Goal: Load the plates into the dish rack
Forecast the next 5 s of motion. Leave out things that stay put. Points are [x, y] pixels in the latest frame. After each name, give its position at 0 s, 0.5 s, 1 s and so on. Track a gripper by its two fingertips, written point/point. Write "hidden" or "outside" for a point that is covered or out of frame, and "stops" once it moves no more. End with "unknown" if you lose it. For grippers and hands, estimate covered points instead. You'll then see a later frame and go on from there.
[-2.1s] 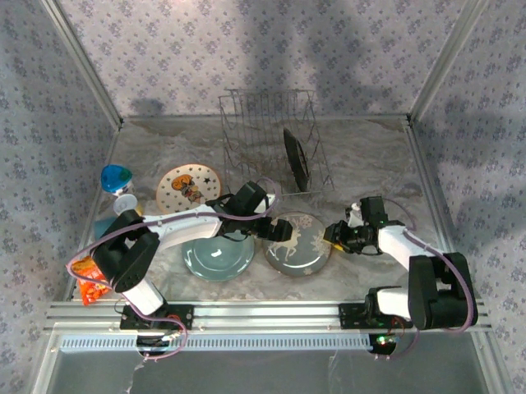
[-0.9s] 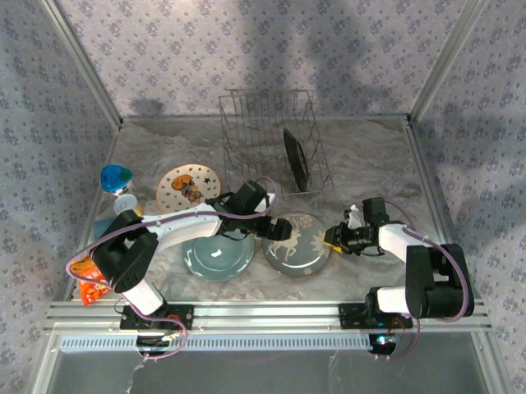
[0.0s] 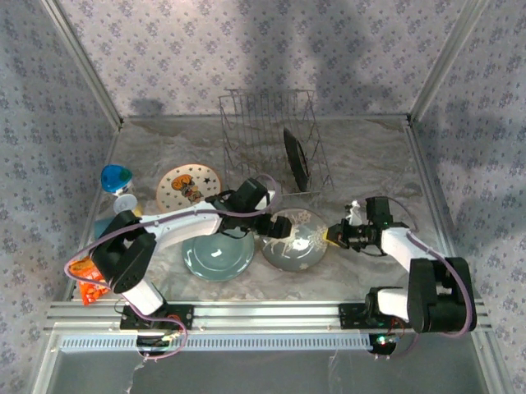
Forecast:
grey reindeer plate: [294, 240] [298, 236] [299, 233] [297, 232] [293, 230] [293, 224] [292, 219] [290, 215] stops
robot's left gripper: [263, 228]/[288, 231] [259, 217]/[284, 220] [249, 217]/[274, 216] [242, 220]/[265, 214] [241, 230]/[262, 219] [248, 227]/[265, 216] [254, 224]/[266, 216] [259, 220]/[265, 216] [262, 215]/[264, 214] stops
robot's right gripper: [324, 237]/[324, 237] [330, 231]/[330, 232] [329, 226]/[329, 226] [326, 228]/[327, 228] [325, 225]/[325, 225] [325, 220]/[325, 220] [324, 214]/[324, 214] [323, 212]/[323, 212] [324, 211]/[324, 211] [320, 211]/[324, 215] [316, 209]/[323, 217]

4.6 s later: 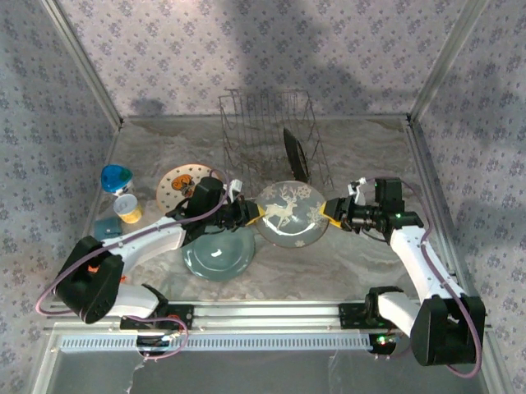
grey reindeer plate: [292, 214] [292, 214] [292, 214] [293, 213] [294, 211] [295, 209] [295, 208] [294, 208] [293, 208] [294, 205] [296, 190]
robot's left gripper: [262, 214]/[263, 213] [262, 213]/[263, 213] [262, 213]/[263, 212] [263, 209]/[263, 208] [264, 205]/[265, 204] [264, 205]/[265, 204] [265, 205]/[265, 204] [264, 205]/[266, 203] [261, 205]/[274, 195] [256, 207]/[272, 196] [238, 186]/[257, 178]
robot's right gripper: [319, 211]/[323, 216] [316, 209]/[323, 218] [313, 207]/[325, 221] [317, 208]/[326, 219] [318, 207]/[323, 215] [318, 202]/[322, 208] [317, 203]/[319, 207] [318, 205]/[319, 205] [318, 205]/[318, 205] [320, 202]/[320, 203] [323, 187]/[323, 187]

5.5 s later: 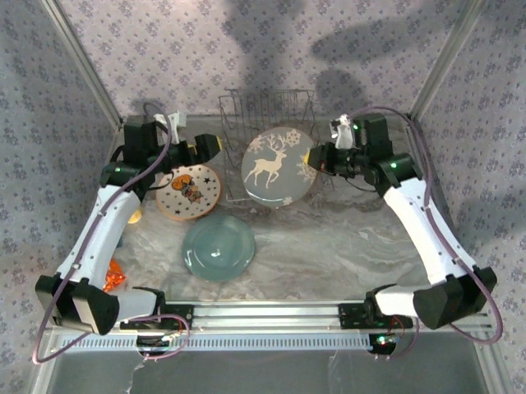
grey reindeer plate: [279, 167] [265, 152] [267, 153] [268, 154] [269, 156] [269, 157] [271, 159] [274, 161] [277, 163] [280, 164] [282, 166]
robot's left gripper: [198, 150]/[220, 144] [191, 143]/[214, 138] [187, 150]/[211, 146] stops
robot's right gripper: [307, 159]/[307, 159] [285, 141]/[286, 141] [277, 133]/[279, 133] [282, 135]/[283, 135] [284, 141]/[285, 140] [288, 139]/[289, 139] [287, 143]/[288, 143] [286, 148]/[286, 147] [285, 155]/[286, 155] [284, 157]/[285, 156] [279, 160]/[284, 158]

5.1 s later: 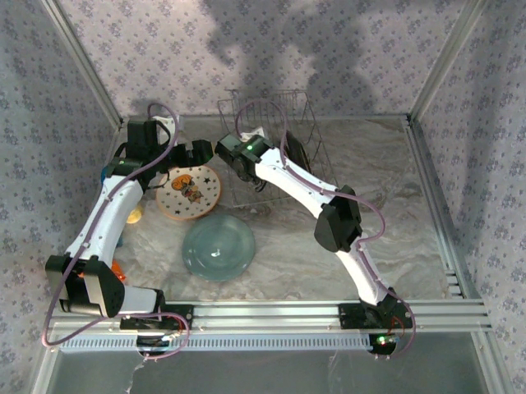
robot's left gripper: [186, 152]/[210, 149] [186, 152]/[210, 149] [180, 158]/[206, 153] [164, 196]/[192, 187] [167, 222]/[193, 209] [174, 239]/[198, 226] [176, 238]/[200, 226] [179, 236]/[203, 224] [184, 236]/[207, 224] [187, 235]/[211, 225] [190, 238]/[215, 228]
robot's right gripper: [278, 159]/[283, 157] [267, 154]/[281, 148] [270, 154]/[304, 149] [297, 181]/[327, 188] [285, 227]/[309, 234] [272, 248]/[293, 254] [248, 240]/[269, 247] [239, 240]/[259, 246] [238, 240]/[258, 246] stops

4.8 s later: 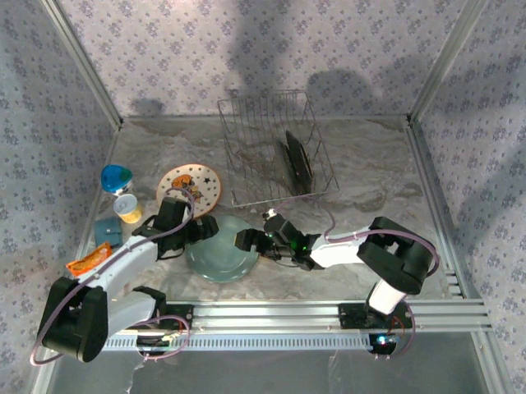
teal green plate: [222, 249] [223, 249] [225, 249] [225, 249] [225, 250] [225, 250] [222, 250] [217, 251] [213, 237] [215, 202] [246, 159]
robot's left gripper: [190, 238]/[214, 227] [190, 238]/[215, 229] [193, 240]/[218, 230] [194, 239]/[219, 230] [194, 240]/[219, 230] [194, 239]/[219, 229] [195, 236]/[219, 226] [181, 218]/[207, 208] [169, 206]/[197, 197] [163, 179]/[193, 172] [172, 155]/[203, 152]
robot's right gripper: [236, 241]/[254, 247] [239, 242]/[254, 247] [243, 239]/[256, 244] [244, 243]/[255, 248] [246, 246]/[253, 248] [249, 245]/[252, 246] [246, 242]/[247, 243] [240, 243]/[241, 243] [234, 230]/[236, 230] [240, 195]/[242, 195] [268, 156]/[270, 156]

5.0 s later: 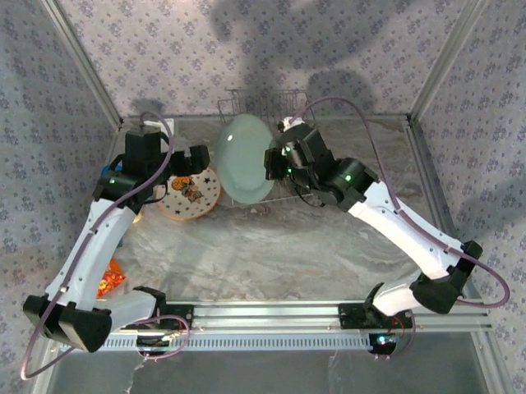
teal green plate: [246, 159] [251, 160] [245, 162] [251, 162] [255, 163] [253, 163] [251, 162] [259, 166] [265, 169] stops
robot's left gripper: [172, 155]/[203, 152] [177, 164]/[207, 163] [166, 164]/[196, 161] [162, 165]/[192, 160] [163, 166]/[193, 160] [164, 166]/[194, 161] [165, 167]/[194, 161] [165, 167]/[195, 162] [166, 168]/[196, 162] stops
robot's right gripper: [268, 156]/[270, 156] [258, 142]/[260, 141] [260, 150]/[262, 149] [267, 150]/[268, 150] [268, 154]/[270, 153] [265, 152]/[267, 151] [263, 148]/[264, 148] [269, 159]/[270, 159] [274, 164]/[276, 164] [272, 161]/[284, 159] [279, 148]/[303, 147]

